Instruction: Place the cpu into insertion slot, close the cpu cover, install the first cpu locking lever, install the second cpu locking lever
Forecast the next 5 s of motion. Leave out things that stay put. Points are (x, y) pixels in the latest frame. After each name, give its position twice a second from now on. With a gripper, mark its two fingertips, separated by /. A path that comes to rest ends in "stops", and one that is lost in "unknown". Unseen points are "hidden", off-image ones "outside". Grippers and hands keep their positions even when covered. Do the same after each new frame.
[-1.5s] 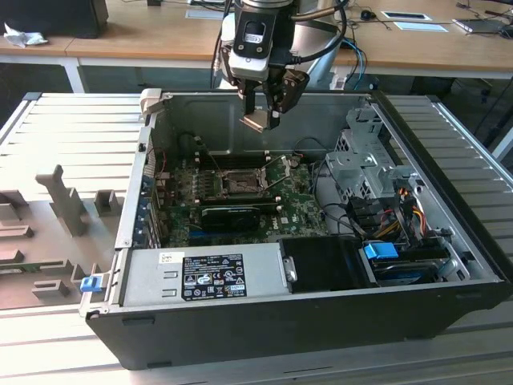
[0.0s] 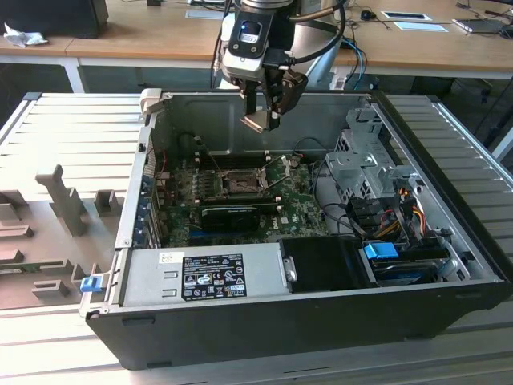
silver CPU chip: (259, 121) (259, 121) (259, 122) (259, 122) (260, 123) (260, 123) (260, 124) (261, 128) (260, 130) (258, 132) (258, 134)
gripper: (273, 135)/(253, 122) (273, 136)/(253, 122) (273, 136)/(254, 123) (272, 137)/(254, 123) (272, 138)/(254, 124) (272, 139)/(255, 125) (272, 140)/(256, 125) (271, 143)/(258, 128) (270, 147)/(258, 131) stops

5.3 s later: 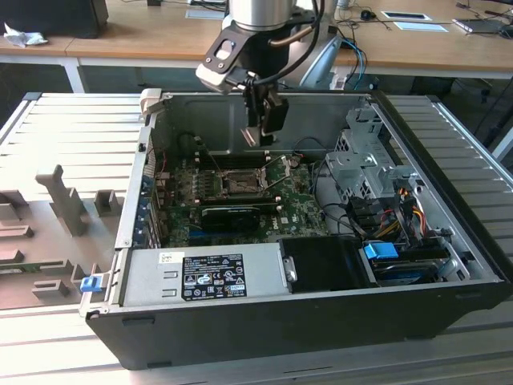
silver CPU chip: (257, 136) (256, 137) (255, 140) (252, 146) (249, 151) (247, 156) (247, 157) (247, 158) stops
gripper: (267, 152)/(257, 135) (266, 154)/(256, 137) (264, 156)/(255, 139) (262, 162)/(257, 144) (252, 168)/(248, 151) (251, 173)/(249, 156) (251, 174)/(248, 157) (250, 176)/(248, 159) stops

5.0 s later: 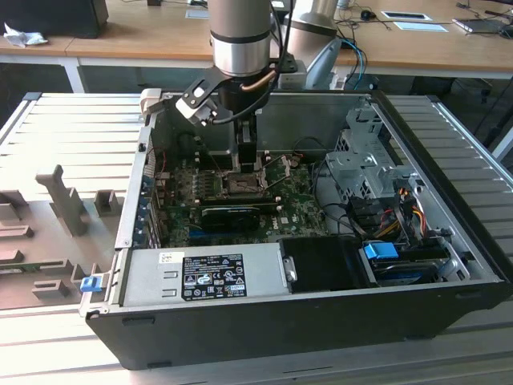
silver CPU chip: (246, 162) (246, 164) (245, 166) (245, 167) (245, 167) (245, 168) (245, 169) (244, 170) (244, 170) (244, 173) (243, 176)
gripper: (250, 180)/(248, 162) (249, 183)/(247, 166) (249, 184)/(247, 166) (249, 184)/(247, 167) (249, 185)/(247, 168) (249, 185)/(247, 168) (249, 185)/(247, 168) (249, 185)/(247, 168) (248, 186)/(246, 169) (247, 190)/(245, 173) (247, 192)/(245, 175)

